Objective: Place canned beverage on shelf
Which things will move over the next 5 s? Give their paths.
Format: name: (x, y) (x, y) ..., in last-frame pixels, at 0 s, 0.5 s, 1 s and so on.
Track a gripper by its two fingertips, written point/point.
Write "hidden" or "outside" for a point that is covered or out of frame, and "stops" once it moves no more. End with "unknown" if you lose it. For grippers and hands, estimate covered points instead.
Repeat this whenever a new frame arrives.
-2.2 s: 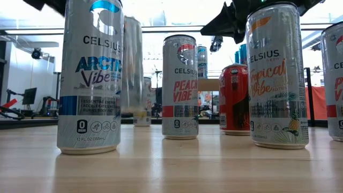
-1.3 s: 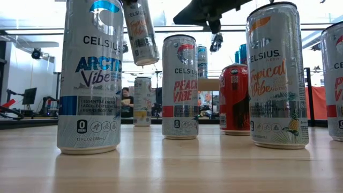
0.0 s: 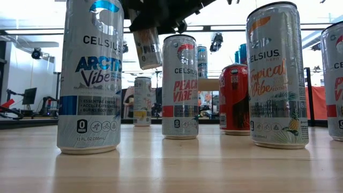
white and orange Celsius can: (146, 35) (153, 38) (184, 48) (207, 53) (213, 56) (214, 57) (214, 57) (214, 57) (214, 57) (217, 58) (220, 58)
robot's left gripper: (144, 17)/(145, 9) (143, 11)/(142, 4) outside outside (120, 2)/outside (120, 3)/outside stops
robot's right gripper: (132, 30)/(145, 34) (144, 34)/(153, 36) (177, 41)/(186, 42) (202, 46)/(211, 50) (205, 53)/(216, 56) (204, 53)/(218, 57) (201, 43)/(215, 46) (197, 21)/(211, 23) (196, 26)/(203, 29) (207, 44)/(207, 44) (212, 49)/(212, 49)

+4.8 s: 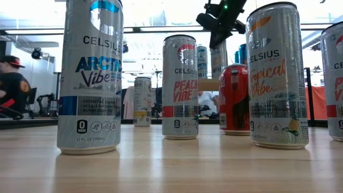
robot's right gripper: (211, 48)/(211, 48) (212, 48)/(212, 48) (222, 43)/(222, 43) (225, 46)/(225, 46) (224, 49)/(224, 49) (224, 51)/(224, 51) (222, 51)/(222, 51) (214, 41)/(214, 41) (215, 46)/(215, 46) (216, 48)/(216, 48) (218, 49)/(218, 49)

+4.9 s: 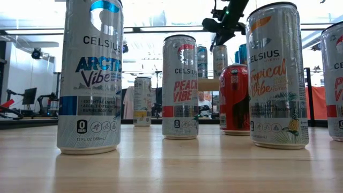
robot's left gripper: (120, 5)/(118, 4) (120, 5)/(118, 4) (119, 11)/(117, 7) (112, 30)/(111, 22) (100, 54)/(99, 44) (111, 49)/(110, 38) (119, 50)/(119, 40) (130, 26)/(129, 20) (127, 19)/(130, 21) (127, 21)/(131, 22) (128, 23)/(131, 22)
robot's right gripper: (218, 49)/(218, 49) (216, 45)/(216, 45) (208, 27)/(208, 27) (202, 12)/(202, 12) (203, 0)/(203, 0) (202, 12)/(202, 12) (245, 46)/(245, 46) (241, 48)/(243, 49) (233, 44)/(249, 52) (221, 38)/(245, 51) (224, 34)/(247, 48)

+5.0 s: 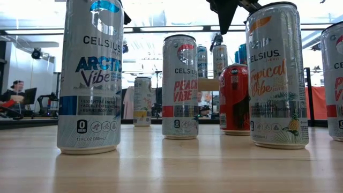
red soda can: (237, 100) (237, 100) (237, 88) (237, 69) (237, 50) (236, 36) (236, 21) (234, 18) (231, 21) (228, 24) (224, 25)
robot's left gripper: (128, 23)/(131, 22) (130, 19)/(132, 20) (130, 20)/(132, 21) (129, 23)/(131, 25) (129, 25)/(131, 27) (130, 23)/(132, 25) (130, 23)/(133, 23) outside outside (214, 19)/(226, 20) (216, 22)/(229, 24)
robot's right gripper: (224, 34)/(247, 48) (225, 48)/(252, 59) (219, 70)/(246, 75) (224, 87)/(245, 87) (229, 39)/(249, 44) (218, 2)/(236, 13) (222, 3)/(237, 15) (238, 9)/(252, 16) (232, 7)/(247, 15) (221, 12)/(236, 20) (221, 13)/(236, 20)

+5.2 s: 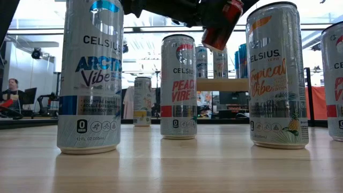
red soda can: (222, 25) (218, 24) (210, 19) (174, 1) (162, 1) (163, 1) (164, 1) (191, 5) (233, 12) (256, 31) hidden
robot's left gripper: (216, 21)/(230, 22) (214, 23)/(226, 26) (207, 20)/(218, 21) outside outside outside outside outside outside outside outside
robot's right gripper: (218, 12)/(233, 19) (214, 9)/(229, 18) outside/(226, 4) outside outside outside outside outside (221, 2)/(231, 12) (244, 20)/(253, 31) (259, 39)/(270, 45)

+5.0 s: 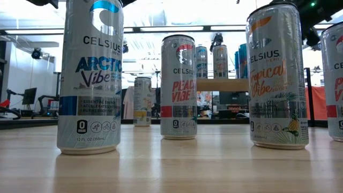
robot's left gripper: outside outside outside outside outside (140, 2)/outside (140, 13)/(145, 12) (145, 5)/outside stops
robot's right gripper: (259, 39)/(270, 45) (266, 36)/(280, 41) (264, 43)/(280, 45) (264, 50)/(282, 51) (263, 56)/(283, 56) (261, 52)/(284, 53) (257, 34)/(279, 35) (237, 6)/(253, 16) (263, 8)/(273, 18) (279, 23)/(281, 25) (288, 33)/(288, 33)

